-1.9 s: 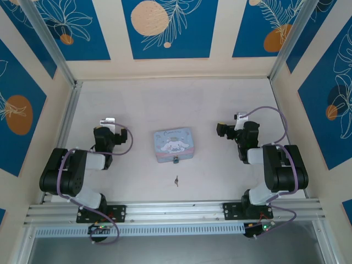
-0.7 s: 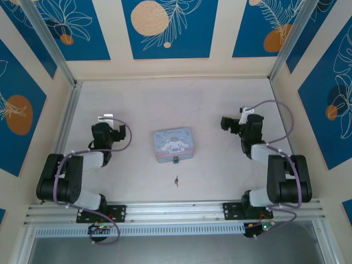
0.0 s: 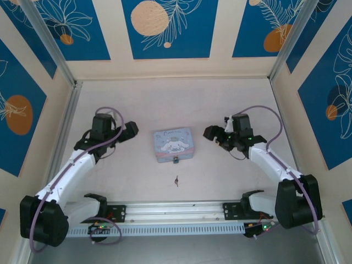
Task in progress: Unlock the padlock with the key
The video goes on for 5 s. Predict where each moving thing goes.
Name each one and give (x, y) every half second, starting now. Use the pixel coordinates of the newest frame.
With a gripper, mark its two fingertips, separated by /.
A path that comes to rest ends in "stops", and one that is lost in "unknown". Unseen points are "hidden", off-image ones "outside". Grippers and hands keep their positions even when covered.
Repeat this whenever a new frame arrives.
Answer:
light blue cartoon tin box: (174, 145) (174, 145) (173, 145) (171, 142) (171, 142) (171, 142) (172, 138) stops
small padlock: (176, 160) (176, 160) (175, 160) (175, 157) (175, 157) (175, 157) (173, 153) (173, 152) hidden hidden hidden
robot's left gripper: (118, 134)/(134, 127) (136, 147)/(151, 139) (148, 139)/(161, 131) (155, 126)/(168, 118) (143, 130)/(158, 122) (148, 144)/(163, 135) (155, 135)/(169, 126) (146, 132)/(161, 123) (136, 147)/(151, 139) stops
robot's right gripper: (206, 133)/(217, 140) (192, 145)/(205, 151) (181, 140)/(193, 146) (179, 132)/(189, 139) (183, 130)/(196, 138) (184, 135)/(197, 143) (181, 136)/(192, 143) (187, 133)/(199, 141) (182, 170)/(192, 172) (173, 178)/(182, 178) (175, 180)/(182, 180)

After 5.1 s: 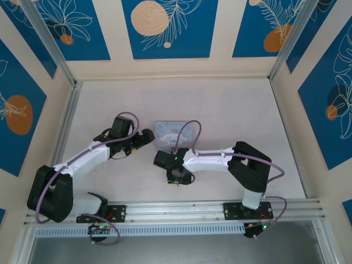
small key: (177, 181) (178, 180) (177, 165) (175, 149) (174, 136) (173, 129) (173, 126) stops
robot's left gripper: (138, 147)/(153, 138) (138, 147)/(153, 139) (142, 146)/(156, 137) (158, 139)/(168, 129) (170, 131)/(176, 121) (174, 130)/(176, 123) (174, 126)/(175, 120) (173, 124)/(173, 121) (172, 122)/(172, 121) (171, 123)/(171, 123) (170, 124)/(170, 124)
robot's right gripper: (175, 180)/(182, 180) (178, 178)/(178, 178) (182, 160)/(182, 160) (181, 138)/(181, 138) (175, 136)/(175, 136) (177, 127)/(177, 127) (177, 125)/(177, 125) (176, 123)/(176, 123) (177, 123)/(177, 123) (180, 122)/(182, 125) (182, 123)/(185, 127)

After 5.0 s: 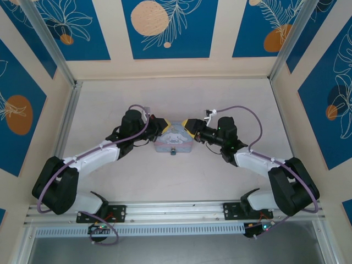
small key: (171, 126) (169, 124) (169, 123) (169, 122) (168, 122) (168, 121) (168, 121) (167, 120) (167, 119) (171, 123) (179, 142)
robot's left gripper: (170, 124)/(170, 124) (169, 121)/(169, 121) (168, 120)/(168, 120) (168, 120)/(168, 120) (167, 119)/(167, 119) (167, 119)/(167, 119) (167, 119)/(167, 119) (166, 118)/(166, 118) (166, 118)/(166, 118) (158, 126)/(165, 113) (153, 140)/(166, 131)
robot's right gripper: (183, 123)/(185, 127) (175, 122)/(178, 126) (175, 117)/(176, 120) (171, 118)/(172, 121) (170, 119)/(170, 121) (170, 121)/(171, 123) (170, 121)/(170, 122) (169, 120)/(170, 121) (170, 119)/(170, 119) (175, 123)/(175, 123) (182, 142)/(182, 142)

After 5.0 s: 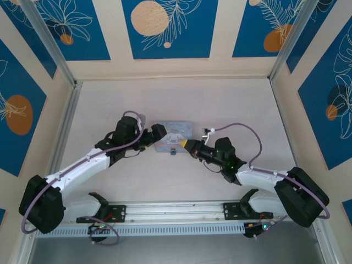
light blue cartoon tin box: (173, 136) (173, 136) (173, 134) (172, 133) (172, 131) stops
small key: (179, 142) (175, 151) (177, 141) (178, 131) stops
robot's left gripper: (153, 140)/(166, 131) (150, 146)/(163, 138) (149, 146)/(162, 138) (152, 152)/(166, 147) (165, 156)/(181, 158) (169, 149)/(183, 154) (170, 146)/(185, 151) (173, 144)/(187, 145) (175, 146)/(186, 143) (175, 145)/(186, 141) (177, 144)/(186, 141)
robot's right gripper: (182, 142)/(182, 142) (178, 150)/(178, 150) (176, 140)/(176, 140) (181, 131)/(181, 131) stops

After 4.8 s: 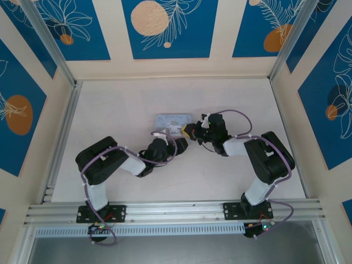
small key: (180, 130) (180, 130) (180, 130) (180, 130) (179, 130) (180, 130) (182, 135) (186, 145) (186, 146) (186, 142) (184, 138)
robot's left gripper: (177, 144)/(187, 141) (176, 142)/(185, 138) (175, 145)/(184, 141) (175, 145)/(182, 142) (176, 144)/(180, 142) (177, 143)/(178, 143) (177, 142)/(178, 141) (175, 140)/(176, 140) (176, 136)/(176, 135) (177, 133)/(177, 132) (177, 132)/(177, 132)
robot's right gripper: (183, 129)/(183, 129) (182, 129)/(182, 129) (182, 128)/(182, 128) (183, 128)/(183, 128) (182, 128)/(182, 128) (182, 128)/(182, 128) (188, 123)/(188, 123) (192, 145)/(192, 145) (189, 145)/(189, 145) (188, 141)/(188, 141) (187, 138)/(187, 138)

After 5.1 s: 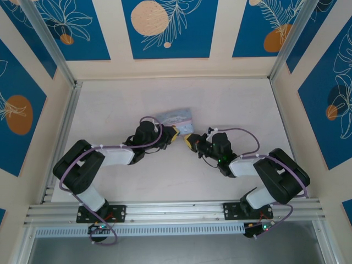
light blue cartoon tin box: (174, 124) (174, 123) (172, 122) (172, 122) (171, 122) (171, 122) (171, 122) (172, 122) (171, 122) (171, 121) (168, 119)
small key: (183, 137) (182, 136) (181, 135) (180, 136) (180, 135) (179, 135) (179, 135) (180, 134) (180, 134) (179, 131) (175, 129)
robot's right gripper: (186, 137)/(186, 137) (185, 136)/(185, 136) (184, 135)/(184, 135) (182, 135)/(182, 135) (182, 136)/(182, 136) (182, 135)/(182, 135) (182, 135)/(182, 135) (183, 135)/(183, 135) (182, 134)/(182, 134) (181, 131)/(181, 131) (177, 130)/(177, 130)

